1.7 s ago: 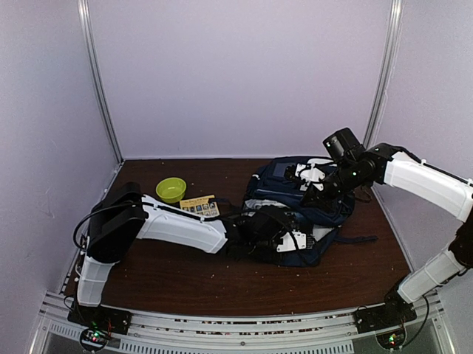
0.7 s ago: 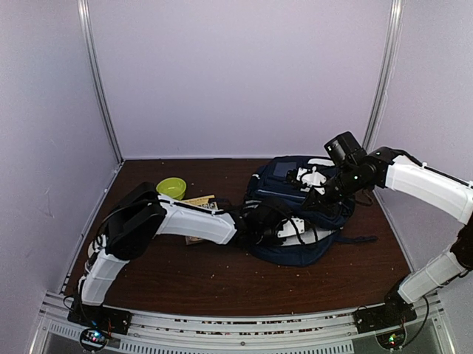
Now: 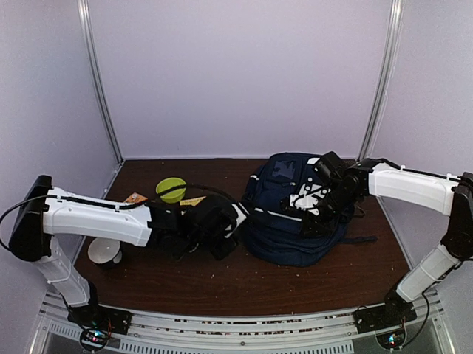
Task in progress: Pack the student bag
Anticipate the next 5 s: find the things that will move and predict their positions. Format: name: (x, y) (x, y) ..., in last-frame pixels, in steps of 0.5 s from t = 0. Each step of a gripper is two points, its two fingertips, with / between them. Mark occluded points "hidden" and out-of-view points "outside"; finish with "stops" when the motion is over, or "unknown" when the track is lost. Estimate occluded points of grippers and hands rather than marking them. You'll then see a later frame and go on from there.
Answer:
thin book with pink front and yellow back: (202, 219) (202, 219) (202, 219) (202, 220) (200, 221) (200, 221) (201, 220) (204, 212) (216, 190) (219, 186) (220, 187)
robot's left gripper: (226, 228)/(237, 239) (182, 224)/(191, 222) (185, 233)/(192, 230) (186, 235)/(186, 235) (185, 238)/(185, 238) (185, 238)/(185, 238) (185, 238)/(185, 238) (161, 225)/(168, 224) (196, 198)/(211, 214) (224, 204)/(233, 223) (209, 196)/(215, 207)
robot's right gripper: (300, 235)/(300, 229) (293, 238)/(293, 229) (291, 242)/(290, 234) (251, 229)/(252, 224) (216, 229)/(222, 227) (217, 227)/(226, 227) (214, 227)/(218, 228) (221, 212)/(221, 212) (231, 202)/(231, 203) (233, 196)/(233, 197) (234, 196)/(234, 197)

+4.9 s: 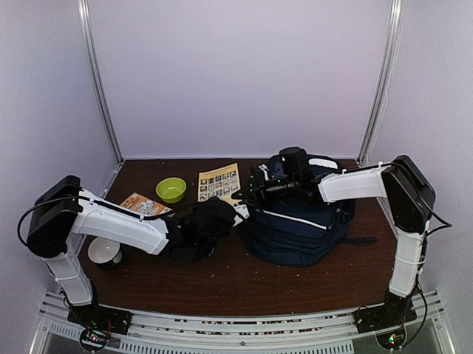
thin book with pink front and yellow back: (220, 187) hidden hidden hidden hidden (194, 187) (194, 187) (194, 187) (203, 186) (211, 197) (233, 218)
robot's left gripper: (214, 198)/(220, 210) (208, 200)/(208, 201) (180, 177)/(180, 178) (175, 178)/(175, 178) (185, 191)/(186, 191) (186, 199)/(186, 199) (186, 200)/(186, 200) (186, 200)/(186, 200) (194, 198)/(194, 197) (196, 207)/(197, 207) (223, 228)/(223, 227)
robot's right gripper: (234, 197)/(234, 197) (232, 190)/(234, 195) (268, 167)/(273, 173) (289, 186)/(293, 185) (295, 235)/(296, 228) (290, 246)/(291, 239) (287, 248)/(287, 241) (284, 245)/(285, 242) (289, 197)/(290, 196) (291, 174)/(291, 173) (289, 172)/(290, 171)

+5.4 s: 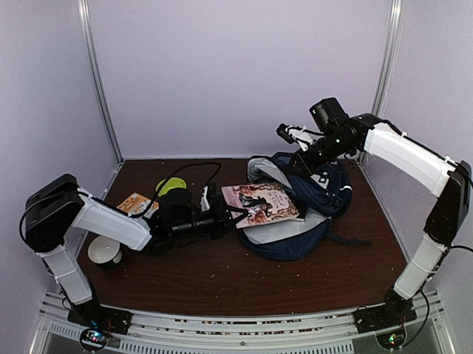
thin book with pink front and yellow back: (259, 204) (268, 200) (275, 196) (280, 191) (285, 193) (287, 199) (287, 199) hidden hidden hidden hidden
robot's left gripper: (247, 214)/(247, 213) (260, 207)/(260, 206) (268, 197)/(268, 197) (274, 192)/(274, 191) (285, 192)/(285, 192) (290, 207)/(292, 196) (270, 229)/(275, 215) (189, 231)/(201, 221) (127, 204)/(141, 195) (116, 186)/(129, 178) (120, 199)/(132, 193)
robot's right gripper: (288, 170)/(289, 169) (287, 170)/(288, 170) (285, 173)/(286, 172) (283, 174)/(283, 173) (282, 174)/(283, 173) (282, 174)/(283, 173) (283, 174)/(283, 173) (286, 217)/(287, 216) (291, 252)/(290, 242) (295, 246)/(293, 233) (293, 246)/(292, 234)

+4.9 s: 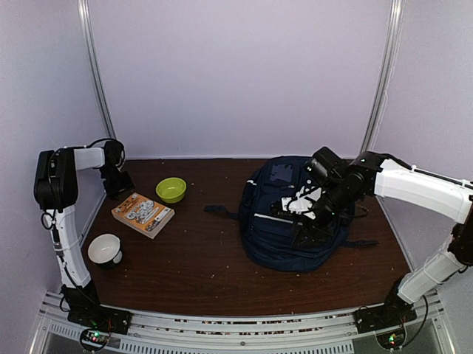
thick orange book: (143, 215) (145, 216) (157, 223) (176, 232) (196, 240) (203, 243) (203, 243) (206, 244) (209, 245) (198, 247) (201, 256)
robot's left gripper: (120, 199)/(132, 193) (124, 201)/(137, 195) (139, 208)/(151, 203) (157, 222)/(169, 218) (183, 223)/(196, 221) (162, 190)/(176, 187) (161, 237)/(172, 230) (172, 247)/(183, 239) (181, 245)/(190, 237) (182, 240)/(190, 233) (185, 234)/(191, 227)
robot's right gripper: (294, 246)/(292, 234) (292, 248)/(291, 236) (292, 248)/(290, 236) (291, 249)/(289, 238) (285, 247)/(284, 237) (242, 219)/(245, 211) (219, 229)/(225, 224) (219, 237)/(227, 233) (218, 242)/(227, 238) (212, 240)/(220, 244) (204, 243)/(210, 251)

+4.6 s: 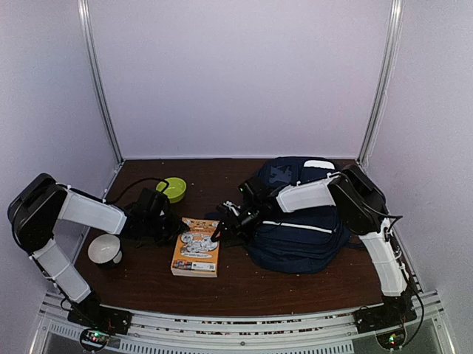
thick orange book: (197, 247) (202, 257) (207, 266) stops
robot's left gripper: (182, 239)/(189, 232) (185, 233)/(191, 227) (201, 242)/(208, 236) (182, 244)/(192, 240) (182, 240)/(188, 241) (199, 242)/(203, 243) (201, 243)/(206, 245) (200, 244)/(205, 245) (199, 246)/(202, 247) stops
robot's right gripper: (212, 240)/(219, 246) (203, 240)/(209, 248) (203, 220)/(208, 223) (235, 244)/(241, 240) (241, 255)/(245, 251) (241, 269)/(243, 266) stops

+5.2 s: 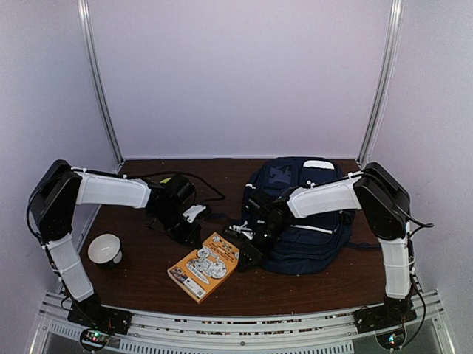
thick orange book: (206, 268) (209, 267) (212, 267) (214, 267) (218, 265) (221, 261) (225, 258) (225, 228) (225, 216) (225, 217) (223, 211)
robot's left gripper: (200, 248)/(201, 249) (199, 248)/(199, 248) (199, 252)/(199, 252) (199, 257)/(202, 256) (201, 258)/(204, 258) (207, 257)/(210, 257) (186, 256)/(195, 256) (188, 219)/(201, 231) (227, 237)/(233, 255) (233, 234)/(237, 251) (225, 223)/(227, 228)
robot's right gripper: (239, 271)/(242, 269) (240, 267)/(243, 266) (243, 251)/(251, 248) (231, 257)/(243, 258) (227, 250)/(239, 257) (220, 245)/(227, 251) (229, 245)/(232, 246) (233, 214)/(236, 217) (235, 204)/(238, 209) stops

